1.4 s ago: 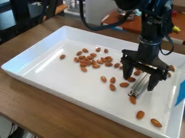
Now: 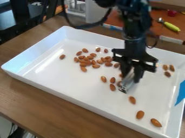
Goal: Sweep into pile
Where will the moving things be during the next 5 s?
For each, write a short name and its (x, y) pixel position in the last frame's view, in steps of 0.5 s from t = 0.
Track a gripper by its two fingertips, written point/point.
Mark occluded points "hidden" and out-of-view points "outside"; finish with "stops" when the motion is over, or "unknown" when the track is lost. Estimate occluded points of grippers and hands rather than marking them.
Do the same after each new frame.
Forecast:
silver metal bar: (132, 75) (105, 65) (79, 56) (81, 55) (102, 61) (123, 67) (142, 76) (159, 90) (163, 101) (153, 99) (125, 85)
brown almonds: (110, 67) (96, 62) (82, 56) (76, 54) (74, 54) (73, 54) (72, 54) (72, 54) (72, 54) (72, 54) (70, 53)
black robot gripper: (125, 77)/(136, 82) (98, 67)/(108, 71) (70, 56)/(81, 60) (72, 56)/(83, 60) (93, 63)/(105, 66) (115, 69)/(127, 73) (134, 79)/(148, 83) (150, 94)/(167, 98) (154, 106)/(171, 110) (145, 102)/(161, 107) (118, 87)/(131, 92)

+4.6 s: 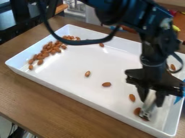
silver metal bar: (151, 99) (119, 82) (87, 65) (91, 59) (95, 52) (104, 49) (132, 61) (160, 72) (167, 77) (169, 77) (148, 69)
brown almonds: (72, 54) (69, 53) (67, 51) (65, 51) (64, 51) (62, 51) stops
black robot gripper: (144, 102)/(159, 107) (111, 84)/(124, 88) (79, 66)/(90, 70) (83, 59)/(94, 62) (86, 52)/(98, 55) (95, 50)/(107, 52) (123, 62)/(136, 65) (152, 75)/(166, 79) (159, 80)/(174, 84) (161, 80)/(175, 84) (141, 72)/(154, 75)

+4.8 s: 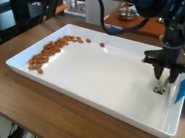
silver metal bar: (165, 77) (122, 58) (130, 37) (160, 49) (168, 60) (170, 70) (164, 73) (146, 68) (123, 61) (99, 54) (76, 46)
brown almonds: (62, 51) (61, 50) (61, 50) (61, 50) (61, 50) (61, 50) (61, 50) (60, 50) (59, 49) (58, 48) (57, 47)
white rectangular tray: (105, 73) (105, 73) (105, 73) (105, 73) (105, 73) (105, 73) (105, 73) (105, 73) (106, 72) (107, 71) (108, 70)
black robot gripper: (158, 79)/(171, 83) (116, 62)/(128, 64) (124, 40)/(136, 41) (153, 53)/(167, 55) (161, 63)/(175, 66) (163, 73)/(177, 76) (157, 76)/(170, 80) (139, 70)/(151, 74) (116, 63)/(127, 66) (92, 55)/(103, 58) (67, 47)/(78, 49)

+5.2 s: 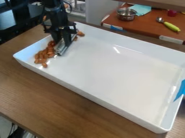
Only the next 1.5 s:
silver metal bar: (66, 43) (88, 55) (109, 66) (130, 78)
black robot gripper: (58, 44)/(68, 46) (79, 55)/(90, 58) (101, 67)/(113, 70) (123, 78)/(135, 83)

